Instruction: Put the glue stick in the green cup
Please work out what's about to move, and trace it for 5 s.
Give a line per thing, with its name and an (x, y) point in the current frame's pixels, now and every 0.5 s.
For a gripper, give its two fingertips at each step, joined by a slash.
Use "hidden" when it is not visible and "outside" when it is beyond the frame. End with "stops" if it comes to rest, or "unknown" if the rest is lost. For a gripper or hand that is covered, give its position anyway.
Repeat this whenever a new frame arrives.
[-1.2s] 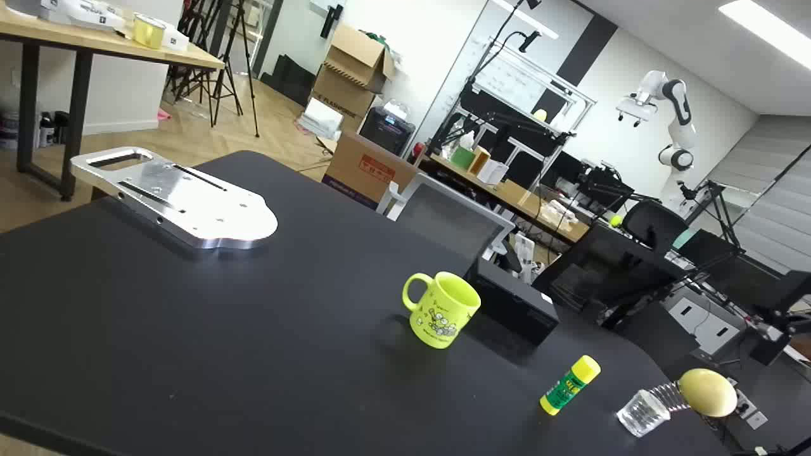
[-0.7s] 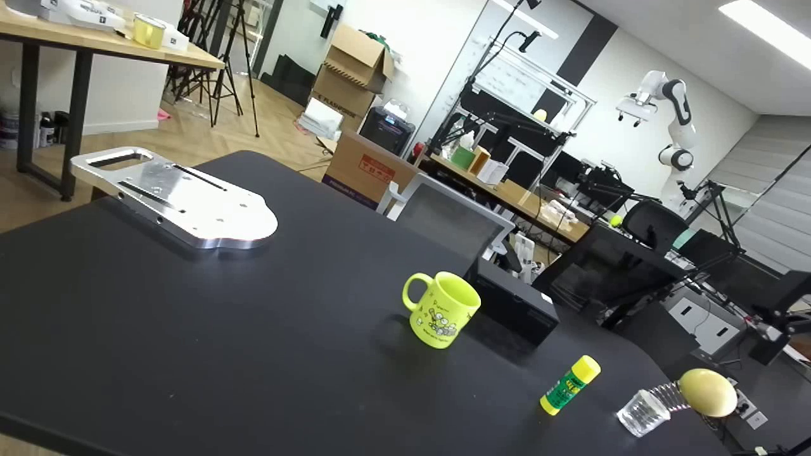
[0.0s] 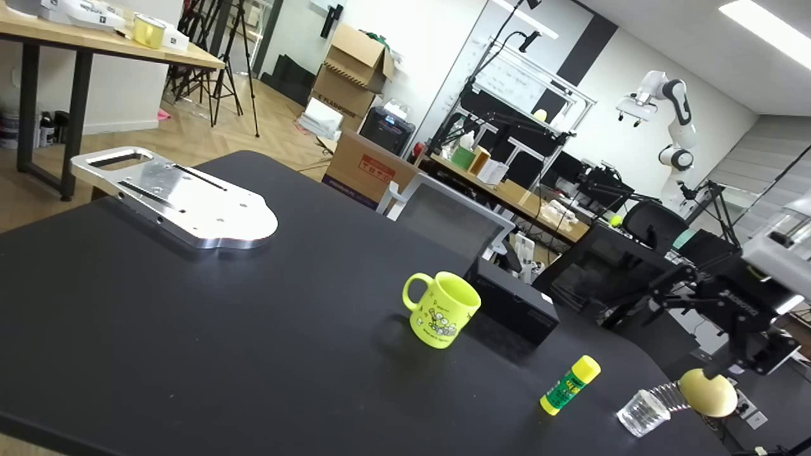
green and yellow glue stick: (570, 385) (570, 385) (570, 385) (569, 382) (555, 343) (541, 303) (528, 273) (516, 269) (504, 265) (470, 269) (445, 279)
gripper: (706, 371)/(647, 325) (644, 370)/(593, 330) (614, 376)/(565, 338) (601, 388)/(560, 356) (591, 372)/(573, 357) (597, 302)/(579, 289) (544, 262)/(527, 250) (547, 264)/(530, 252) (529, 254)/(512, 244) (487, 255)/(470, 248) (460, 265)/(445, 257)

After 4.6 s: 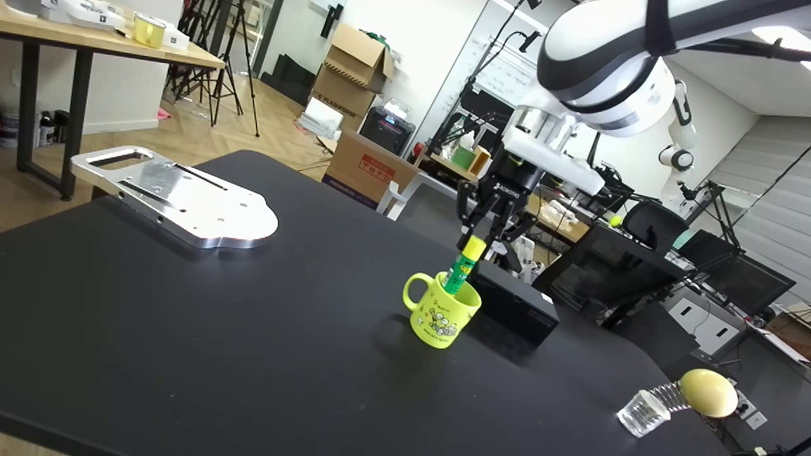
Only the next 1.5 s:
green and yellow glue stick: (461, 270) (441, 282) (433, 291) (432, 294)
gripper: (478, 256)/(461, 249) (458, 268)/(442, 260) (454, 275)/(435, 266) (485, 247)/(445, 227)

